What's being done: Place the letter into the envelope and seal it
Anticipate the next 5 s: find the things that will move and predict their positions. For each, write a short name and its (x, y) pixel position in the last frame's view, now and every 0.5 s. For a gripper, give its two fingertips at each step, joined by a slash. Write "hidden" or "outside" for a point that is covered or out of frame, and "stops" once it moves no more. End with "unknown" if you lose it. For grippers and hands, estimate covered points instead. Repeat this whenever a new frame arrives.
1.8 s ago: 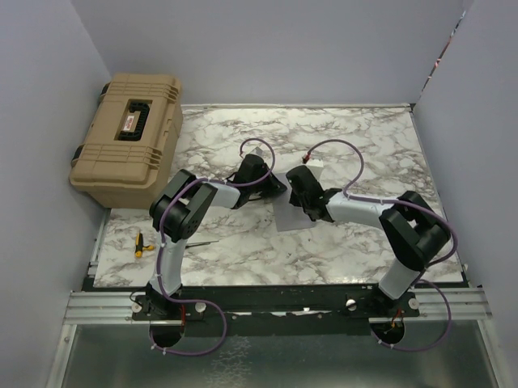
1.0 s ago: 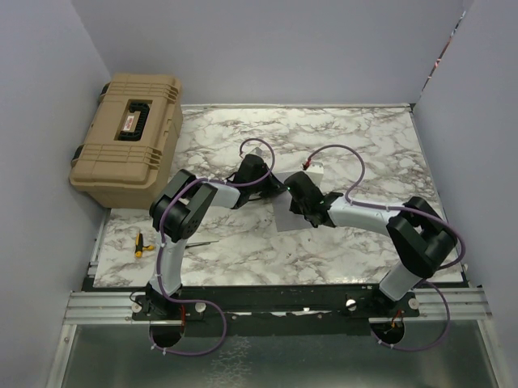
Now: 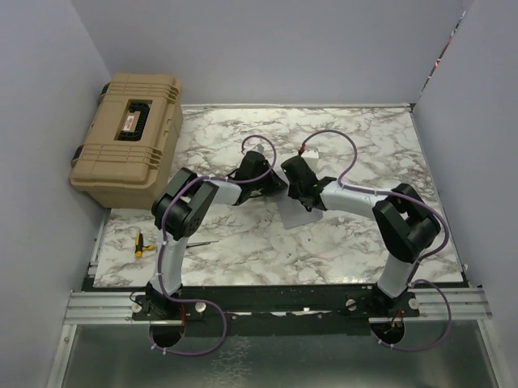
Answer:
robot's left gripper: (285, 186)/(285, 186) (283, 186)/(288, 184) (255, 197)/(271, 194) (245, 205)/(262, 201) (245, 206)/(262, 202) (248, 201)/(264, 198) (268, 193)/(271, 192) (277, 193)/(277, 193) stops
robot's right gripper: (294, 188)/(298, 188) (311, 193)/(316, 194) (322, 217)/(326, 219) (330, 221)/(333, 224) (331, 215)/(337, 229) (342, 225)/(349, 238) (335, 194)/(337, 196) (324, 187)/(324, 187) (312, 195)/(312, 195) (306, 201)/(306, 201) (298, 199)/(299, 199)

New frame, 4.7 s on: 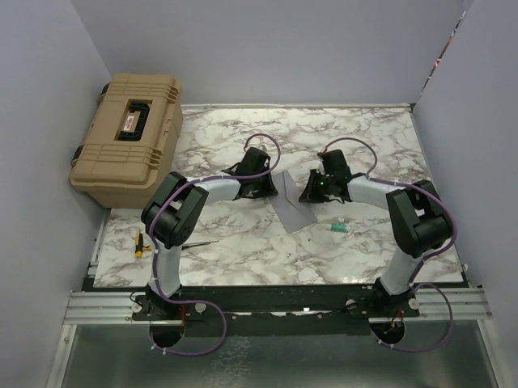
robot's left gripper: (277, 193)/(277, 193) (278, 192)/(278, 192) (289, 179)/(289, 179) stops
robot's right gripper: (300, 199)/(301, 199) (296, 199)/(300, 199) (295, 200)/(300, 199) (295, 200)/(300, 199) (288, 188)/(293, 187) (286, 192)/(290, 190) (288, 197)/(292, 196) (285, 202)/(290, 200) (285, 202)/(291, 201) (293, 215)/(296, 215) (290, 197)/(293, 197)

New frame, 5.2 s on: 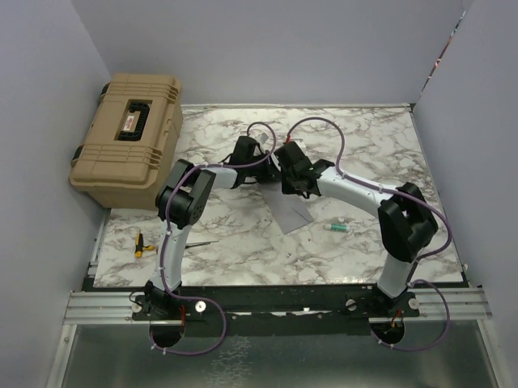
robot's left gripper: (284, 177)/(284, 177) (282, 176)/(282, 176) (281, 175)/(281, 175) (281, 174)/(281, 174) (281, 174)/(281, 174) (281, 174)/(281, 174) (281, 173)/(281, 172) (262, 162)/(275, 157) (223, 190)/(243, 186) (221, 194)/(241, 190) (221, 194)/(241, 190)
robot's right gripper: (285, 189)/(289, 188) (283, 183)/(283, 183) (281, 184)/(281, 184) (280, 186)/(281, 185) (280, 191)/(281, 191) (281, 196)/(281, 196) (285, 200)/(285, 200) (315, 204)/(330, 207) (335, 219)/(349, 230) (339, 220)/(349, 231) (342, 223)/(351, 233)

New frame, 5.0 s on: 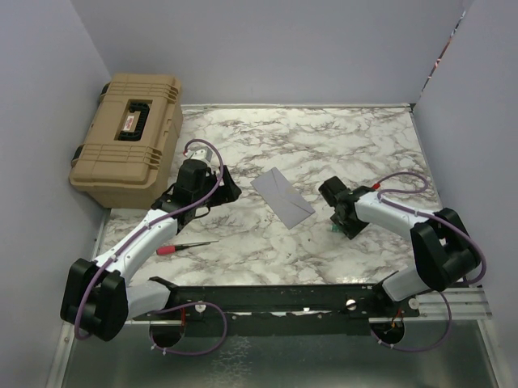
green and white glue stick: (338, 228) (336, 231) (331, 231) (316, 221) (291, 199) (286, 194) (284, 191) (285, 193) (286, 198) (283, 194) (280, 181)
robot's left gripper: (221, 194)/(241, 190) (221, 194)/(241, 191) (225, 194)/(244, 191) (247, 190)/(265, 190) (280, 188)/(291, 192) (288, 189)/(292, 191) (290, 192)/(292, 193) (291, 196)/(292, 197) (291, 205)/(291, 206) (290, 206)/(291, 208) (280, 179)/(283, 180)
robot's right gripper: (342, 224)/(351, 233) (341, 226)/(347, 233) (341, 228)/(344, 230) (311, 204)/(314, 206) (284, 180)/(285, 180) (282, 178)/(284, 178) (282, 176)/(283, 176) (281, 178)/(288, 176) (281, 184)/(287, 178) (282, 188)/(282, 187) (279, 166)/(281, 167)

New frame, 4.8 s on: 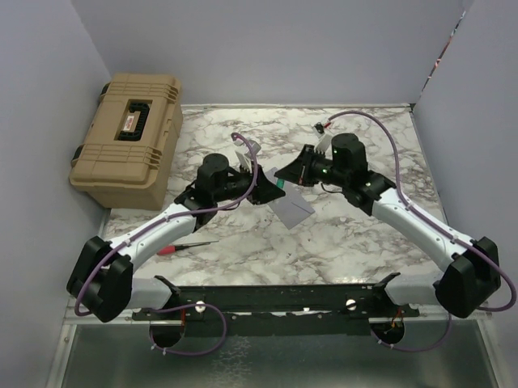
green and white glue stick: (280, 185) (279, 174) (284, 175) (286, 168) (276, 156) (274, 155) (274, 154) (279, 162) hidden hidden hidden
robot's left gripper: (284, 191)/(285, 192) (278, 179)/(280, 180) (286, 183)/(288, 184) (295, 179)/(295, 180) (279, 160)/(281, 160) (276, 158)/(278, 159) (277, 159)/(279, 160) (281, 166)/(283, 167) (284, 184)/(284, 186) (278, 168)/(279, 170) (276, 166)/(277, 167)
robot's right gripper: (277, 175)/(278, 175) (280, 166)/(282, 167) (285, 168)/(286, 168) (289, 164)/(289, 163) (278, 144)/(293, 146) (269, 139)/(278, 141) (266, 144)/(275, 145) (276, 150)/(277, 149) (275, 173)/(276, 171) (271, 143)/(284, 137) (260, 146)/(274, 142)

